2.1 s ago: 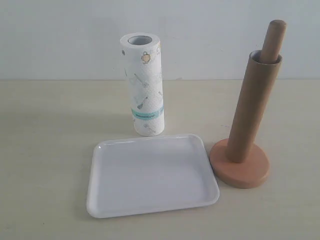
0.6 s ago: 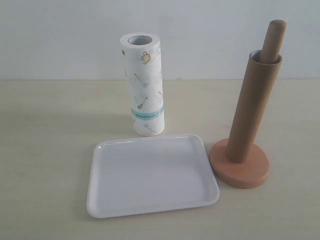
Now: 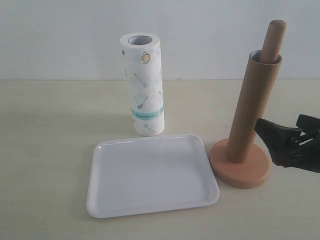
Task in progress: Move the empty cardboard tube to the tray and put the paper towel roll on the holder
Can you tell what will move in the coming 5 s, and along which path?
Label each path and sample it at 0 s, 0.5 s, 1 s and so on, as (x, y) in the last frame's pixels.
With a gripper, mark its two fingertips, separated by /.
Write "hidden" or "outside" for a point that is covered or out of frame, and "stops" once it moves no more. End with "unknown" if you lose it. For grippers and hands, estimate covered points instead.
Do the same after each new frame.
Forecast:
brown cardboard tube: (254, 106) (254, 106) (255, 106) (261, 81) (287, 31) hidden hidden (152, 18) (137, 47) (107, 75) (92, 81)
robot's right gripper: (263, 123)/(297, 119) (235, 113)/(275, 109) (238, 114)/(260, 112) (238, 100)/(261, 97) (278, 14)/(311, 8) outside outside outside (118, 34)/(147, 25) (75, 92)/(108, 77) (81, 105)/(113, 92)

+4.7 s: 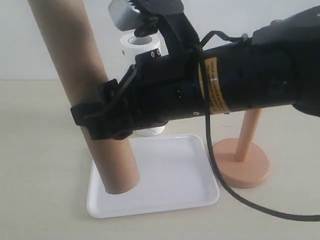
brown cardboard tube: (86, 86) (96, 77) (118, 69) (137, 117) (153, 155) (153, 159) (154, 163) (154, 160) (154, 152) stops
robot's right gripper: (72, 113)/(104, 96) (84, 105)/(114, 89) (125, 94)/(144, 61) (151, 170)/(151, 135) (155, 172)/(155, 144) (157, 179)/(155, 151) (158, 180)/(157, 152) (152, 165)/(154, 131) (121, 134)/(139, 82) (157, 139)/(158, 138) (167, 128)/(168, 127)

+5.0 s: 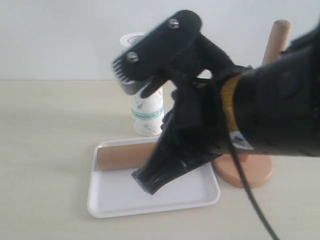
robot's right gripper: (167, 128)/(168, 127) (283, 133)/(284, 133) outside outside outside outside outside stops

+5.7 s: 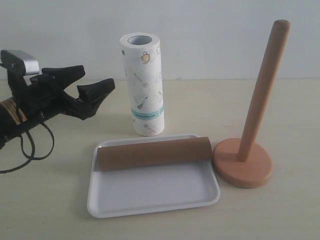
white printed paper towel roll: (145, 84) (145, 84) (145, 84) (144, 84) (142, 79) (139, 58) (140, 7) hidden (276, 5) (272, 25) (266, 59)
robot's left gripper: (86, 70)/(112, 83) (115, 59)/(146, 77) (120, 63)/(150, 77) (130, 60)/(159, 74) (134, 62)/(157, 73) (130, 34)/(155, 46) outside outside outside outside (265, 19)/(298, 41)

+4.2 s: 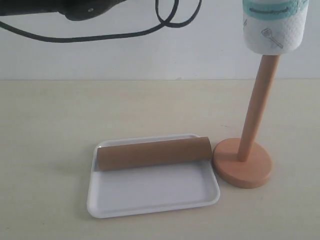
white printed paper towel roll: (276, 5) (270, 39) (264, 67) (257, 89) (251, 110) stops
robot's left gripper: outside outside (260, 49)/(289, 71) (252, 68)/(279, 90) (254, 73)/(285, 97) outside/(313, 15) outside (243, 58)/(245, 60) (258, 73)/(260, 75) outside outside

